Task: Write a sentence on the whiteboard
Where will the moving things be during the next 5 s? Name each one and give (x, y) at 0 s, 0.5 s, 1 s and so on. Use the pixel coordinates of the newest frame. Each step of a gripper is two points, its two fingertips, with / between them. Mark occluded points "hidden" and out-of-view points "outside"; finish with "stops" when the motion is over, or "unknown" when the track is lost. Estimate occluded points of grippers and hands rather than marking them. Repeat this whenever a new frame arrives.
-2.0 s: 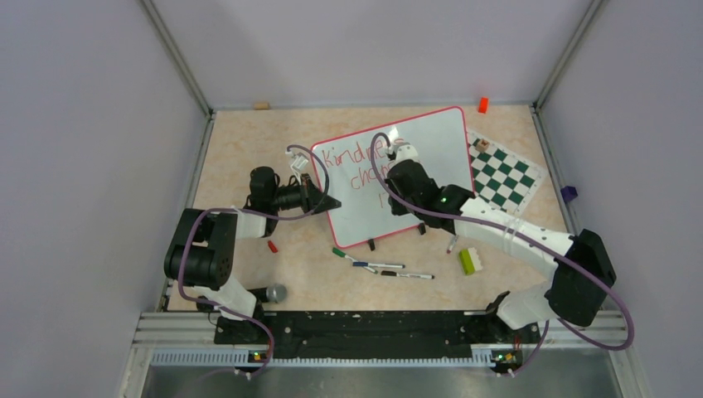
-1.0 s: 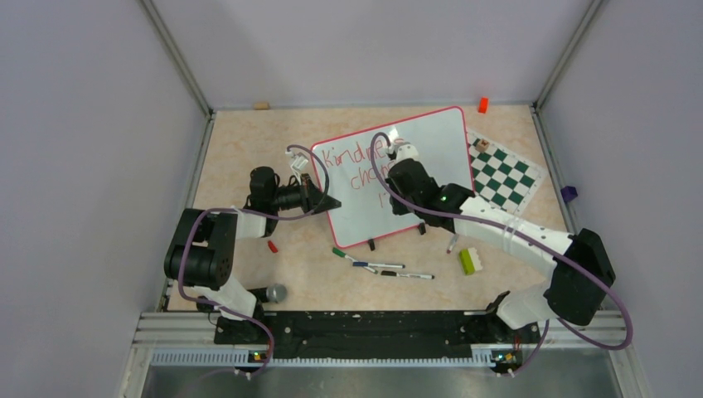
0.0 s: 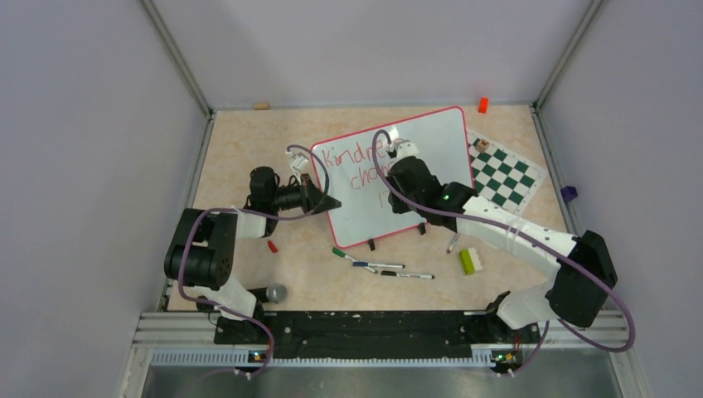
robot's right gripper: (392, 197)/(394, 197) (393, 199)/(395, 198) (394, 202)/(396, 201) (396, 209)/(397, 209) (400, 207)/(402, 206) (408, 199)/(410, 198) (401, 198)/(403, 198) (400, 199)/(402, 198) (405, 206)/(406, 206) (404, 195)/(406, 195) (408, 193)/(410, 193)

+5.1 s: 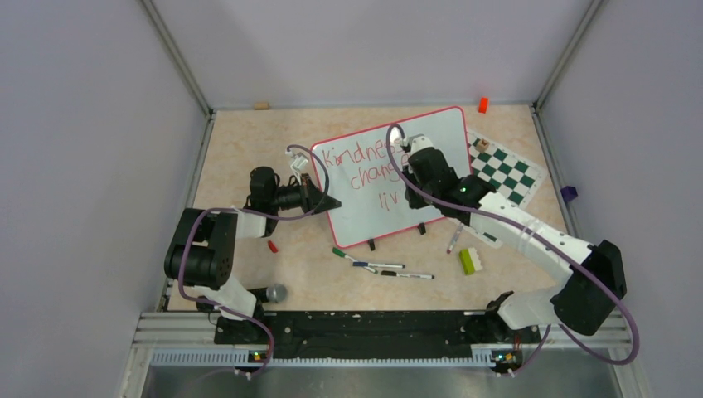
robot's right gripper: (409, 194)/(411, 193) (409, 197)/(411, 197) (414, 195)/(416, 195) (414, 194)/(416, 194) (409, 193)/(411, 192) (409, 200)/(410, 199) (415, 201)/(416, 200) (424, 192)/(425, 191) (419, 190)/(421, 189) stops

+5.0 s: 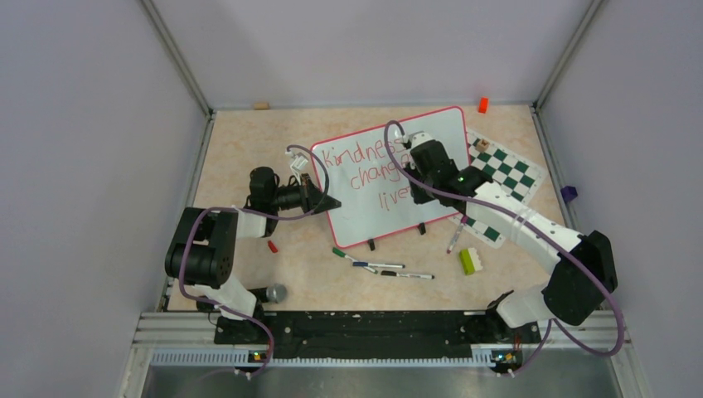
red whiteboard marker: (418, 187) (424, 190) (421, 193) (424, 195) (433, 195) (441, 195) (447, 196) stops
robot's left gripper: (339, 203)/(339, 203) (339, 203)/(339, 203) (339, 203)/(339, 203) (339, 203)/(339, 203) (339, 203)/(339, 203) (338, 203)/(339, 203) (324, 203)/(334, 207) (286, 194)/(306, 192) (245, 247)/(259, 228) (257, 255)/(269, 240) (267, 254)/(275, 245)
robot's right gripper: (415, 192)/(417, 191) (422, 193)/(424, 193) (419, 200)/(421, 199) (420, 199)/(422, 199) (433, 191)/(435, 191) (436, 190)/(437, 189) (444, 197)/(446, 197) stops

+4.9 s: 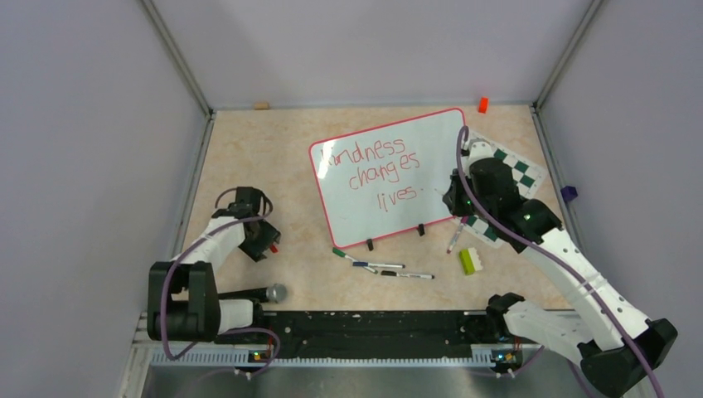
red whiteboard marker: (450, 198) (454, 201) (444, 223) (433, 232) (432, 234) (430, 235) (426, 235) stops
red marker cap: (272, 246) (290, 243) (325, 215) (364, 218) (384, 222) (392, 226) (395, 228) (398, 229) hidden hidden hidden
robot's left gripper: (265, 256)/(276, 244) (291, 241)/(291, 241) (324, 215)/(324, 215) (363, 221)/(363, 221) (381, 222)/(381, 222) (390, 226)/(390, 226) (393, 226)/(393, 226) (396, 229)/(396, 229) (397, 230)/(397, 230) (400, 228)/(400, 228) (405, 236)/(405, 236)
robot's right gripper: (447, 197)/(449, 197) (450, 198)/(452, 198) (439, 221)/(440, 220) (431, 231)/(432, 231) (430, 235)/(432, 234) (428, 235)/(429, 234) (425, 236)/(427, 235) (425, 236)/(426, 236) (423, 236)/(424, 236) (418, 230)/(419, 230) (417, 236)/(418, 235)

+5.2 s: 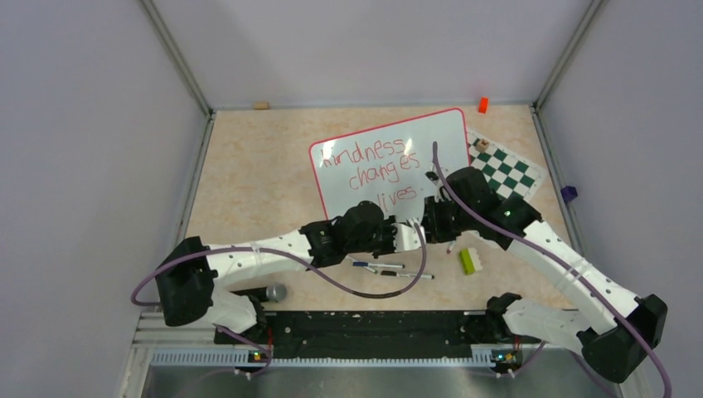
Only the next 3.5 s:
red whiteboard marker: (426, 230) (427, 233) (416, 245) (409, 252) stops
red marker cap: hidden (410, 232) (397, 242) (390, 243) stops
robot's left gripper: (405, 238)/(405, 238) (401, 236)/(403, 243) (354, 215)/(366, 225) (292, 207)/(313, 206) (255, 211)/(275, 204) (248, 200)/(259, 197) (243, 190)/(250, 188) (239, 192)/(268, 187)
robot's right gripper: (416, 238)/(417, 238) (416, 238)/(418, 238) (403, 238)/(419, 241) (450, 206)/(476, 212) (465, 208)/(499, 210) (480, 200)/(510, 205) (473, 187)/(505, 191) (472, 188)/(504, 191)

